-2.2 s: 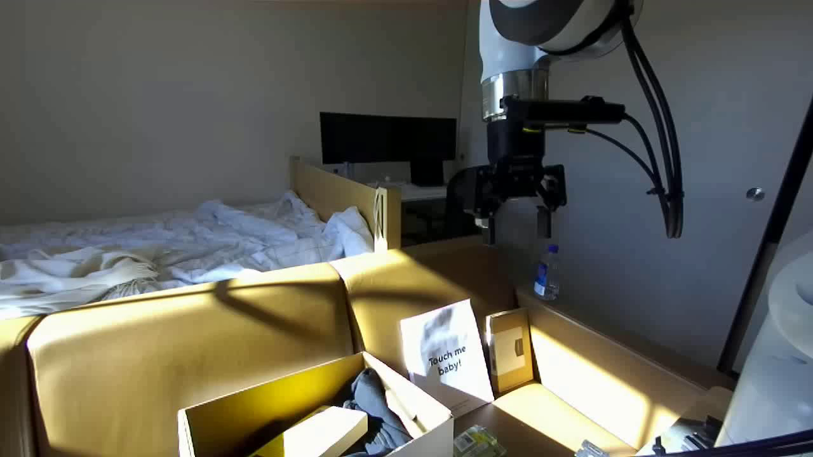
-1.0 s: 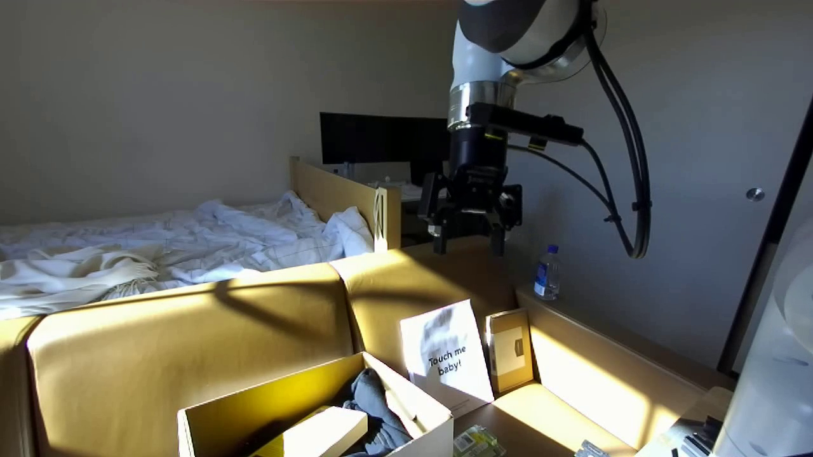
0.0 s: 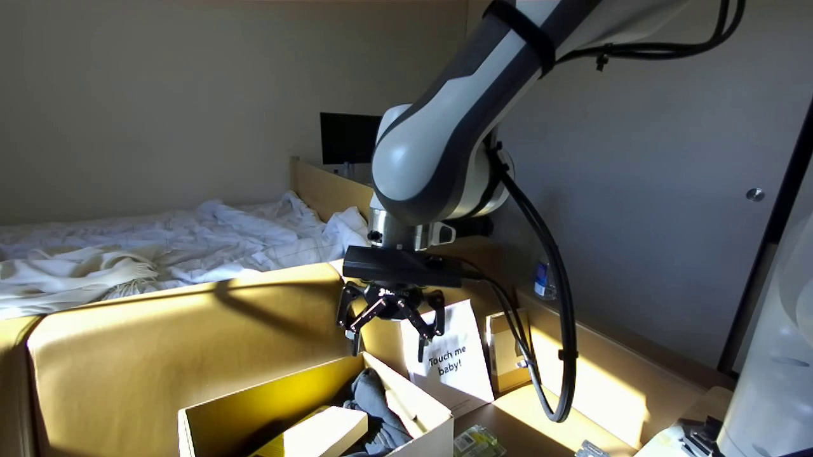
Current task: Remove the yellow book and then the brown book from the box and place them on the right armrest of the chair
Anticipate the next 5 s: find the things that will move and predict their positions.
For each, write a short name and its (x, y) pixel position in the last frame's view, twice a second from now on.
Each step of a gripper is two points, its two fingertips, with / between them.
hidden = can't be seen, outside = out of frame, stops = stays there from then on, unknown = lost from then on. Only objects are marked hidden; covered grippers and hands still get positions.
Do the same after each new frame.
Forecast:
gripper: (417, 359)/(359, 354) (417, 356)/(361, 350) (421, 373)/(374, 361) (399, 440)/(356, 420) (389, 430)/(350, 408) (378, 447)/(340, 427) (373, 451)/(333, 431) (371, 451)/(335, 431) outside/(318, 443) outside/(323, 447) (350, 441)/(327, 424)

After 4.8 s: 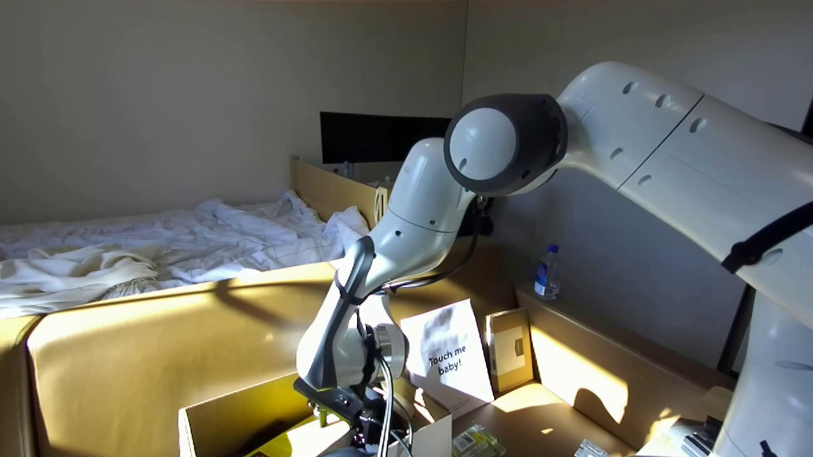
yellow book: (306, 443) (302, 438) (301, 428) (319, 408) (369, 350) (417, 297) (443, 293) (472, 286) (512, 261) (564, 256) (605, 257)
gripper: (351, 450)/(321, 430) (346, 423)/(332, 411) (333, 402)/(320, 393) (348, 390)/(331, 386) (365, 309)/(350, 306) (447, 268)/(433, 269) (489, 265)/(473, 267) (482, 263)/(467, 264) (535, 241)/(524, 240) (596, 238)/(586, 237) (648, 244)/(640, 242)

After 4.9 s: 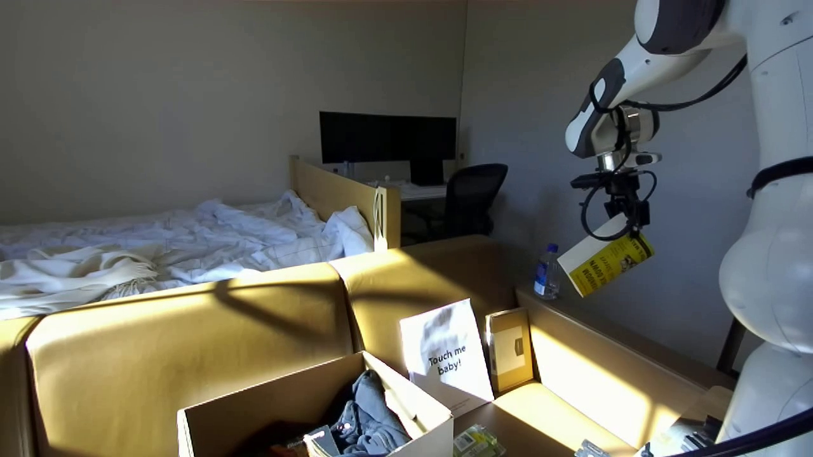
yellow book: (605, 255) (607, 264) (611, 272) (621, 286) (636, 305) (630, 288) (619, 258) (614, 232) (610, 217) (609, 225) (610, 250)
gripper: (635, 240)/(627, 239) (646, 258)/(641, 253) (626, 264)/(622, 256) (648, 279)/(642, 269) (662, 300)/(656, 290) (669, 302)/(664, 291) (613, 232)/(610, 222) (640, 228)/(638, 217) (631, 219)/(631, 207) (629, 226)/(629, 214) (632, 261)/(633, 248)

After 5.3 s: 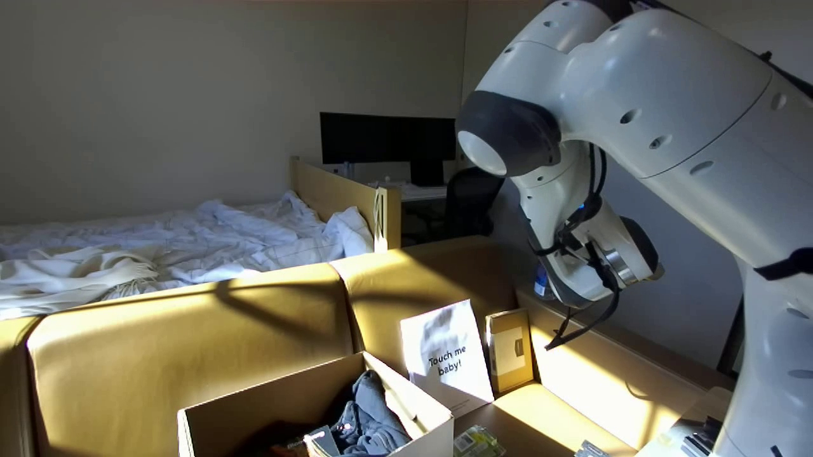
yellow book: (611, 264) (620, 296) (605, 305) (607, 317) stops
gripper: (626, 274)/(628, 261) (636, 307)/(637, 294) (620, 318)/(619, 305) (626, 336)/(623, 318) (617, 347)/(609, 314) (590, 341)/(575, 310) (576, 298)/(551, 274) (588, 261)/(559, 242) (534, 280)/(504, 260) (432, 299)/(396, 280) (366, 327)/(319, 307)

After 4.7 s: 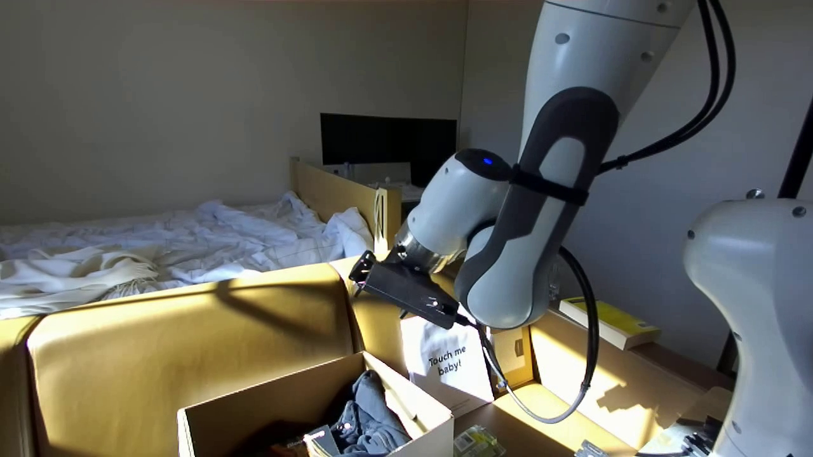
gripper: (400, 314)/(359, 294) (367, 324)/(320, 304) (370, 352)/(318, 340) (381, 360)/(327, 352) (396, 358)/(343, 360) (382, 339)/(343, 355) (351, 398)/(315, 420) (369, 396)/(335, 419) (365, 431)/outside (350, 448)/outside (345, 439)/outside

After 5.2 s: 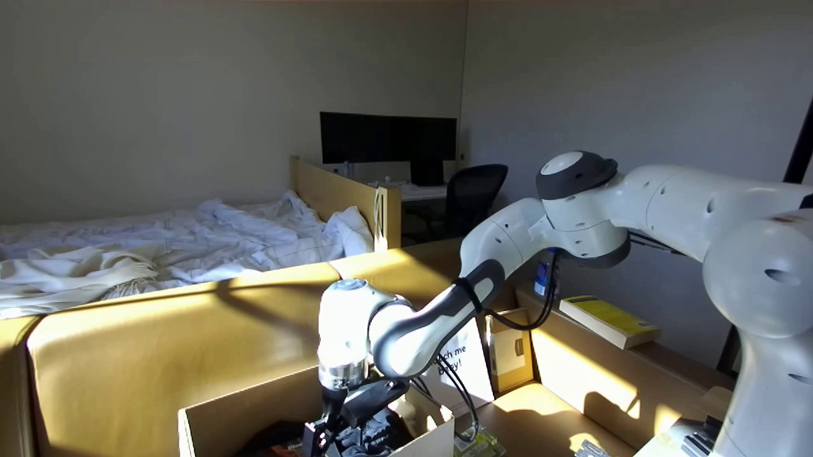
brown spiral-bound book: (302, 451) (302, 451) (300, 452) (290, 448) (273, 443) (271, 439) (248, 429) (257, 382) (324, 274) (386, 198) (443, 177)
gripper: (354, 442)/outside (348, 447)/outside outside (320, 449)/(310, 454) (295, 441)/(293, 442) (295, 433)/(293, 435) (267, 400)/(264, 403) (277, 330)/(273, 331) (342, 222)/(338, 222) (404, 158)/(401, 158) (468, 131)/(465, 131)

